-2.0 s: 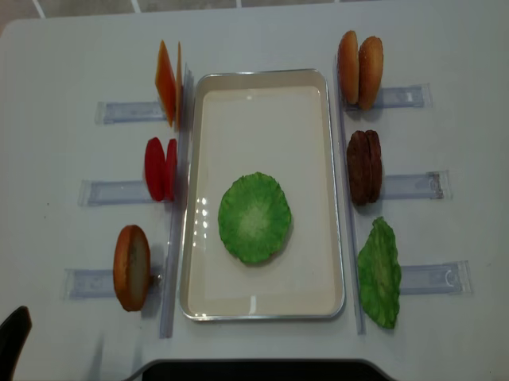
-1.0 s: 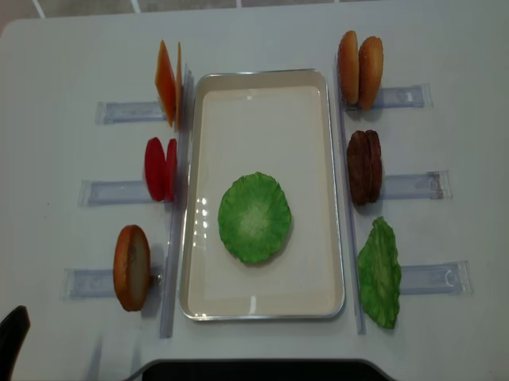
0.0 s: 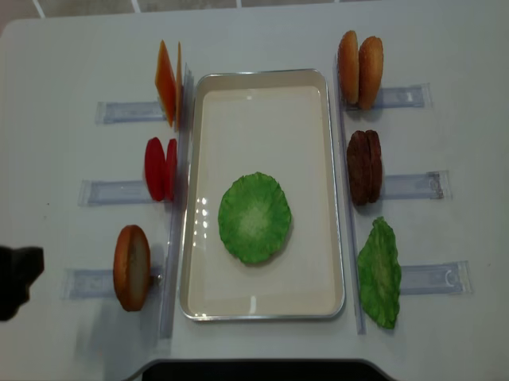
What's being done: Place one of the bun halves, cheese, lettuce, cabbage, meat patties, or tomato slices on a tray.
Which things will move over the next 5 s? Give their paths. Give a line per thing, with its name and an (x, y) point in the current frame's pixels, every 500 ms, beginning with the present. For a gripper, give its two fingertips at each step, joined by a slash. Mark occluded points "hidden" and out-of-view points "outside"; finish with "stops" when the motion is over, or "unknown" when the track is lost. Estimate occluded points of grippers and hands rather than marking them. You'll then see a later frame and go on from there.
black robot gripper: (42, 260)/(27, 298) (69, 211)/(45, 234) (95, 162)/(62, 170) (127, 143)/(90, 144) (161, 148)/(124, 147) (185, 164)/(149, 160) (186, 162)/(151, 158) (190, 166)/(156, 161) (192, 172)/(158, 167) (190, 173)/(159, 168) (180, 171)/(168, 168)

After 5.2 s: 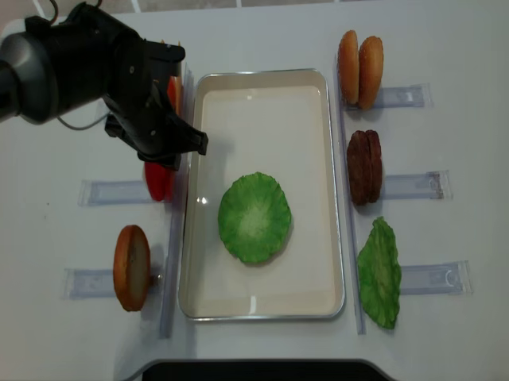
red tomato slice: (170, 170) (170, 170) (172, 160) (176, 170) (180, 179) (188, 188) (210, 193) (233, 199) (251, 204) (250, 207) (251, 212)
black robot gripper: (177, 170)/(170, 168) (177, 171)/(170, 169) (178, 158)/(172, 156) (180, 166)/(173, 165) (181, 174)/(175, 175) (186, 182)/(180, 183) (206, 186)/(200, 189) (225, 190)/(221, 195) (242, 193)/(238, 200) (241, 196)/(237, 203) (243, 202)/(239, 208)

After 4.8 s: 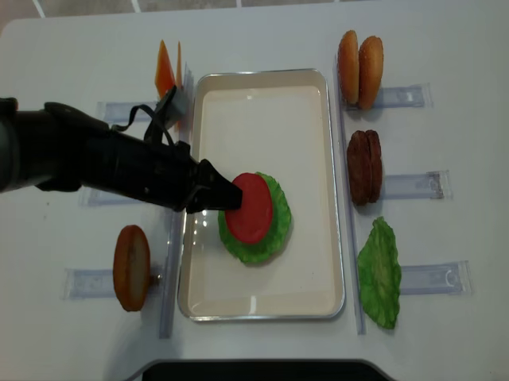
red tomato slice: (249, 208) (253, 213) (254, 211) (252, 214) (249, 217) stops
black robot gripper: (241, 198)/(237, 204) (245, 202)/(241, 209) (247, 201)/(241, 208) (245, 198)/(236, 207) (242, 189)/(226, 199) (238, 166)/(215, 177) (216, 108)/(189, 116) (157, 110)/(126, 117) (97, 112)/(64, 117) (54, 139)/(21, 145) (31, 197)/(1, 207)

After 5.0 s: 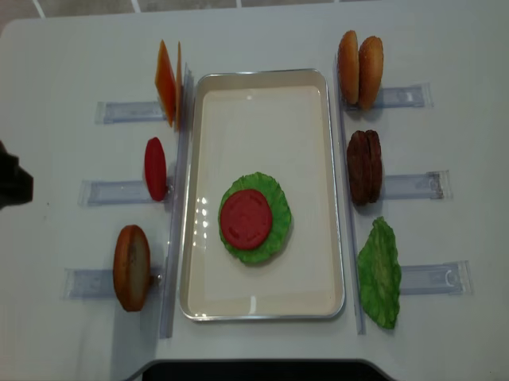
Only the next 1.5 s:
black robot gripper: (31, 197)/(1, 207) (26, 235)/(4, 243) (22, 273)/(8, 279) (18, 303)/(10, 308)

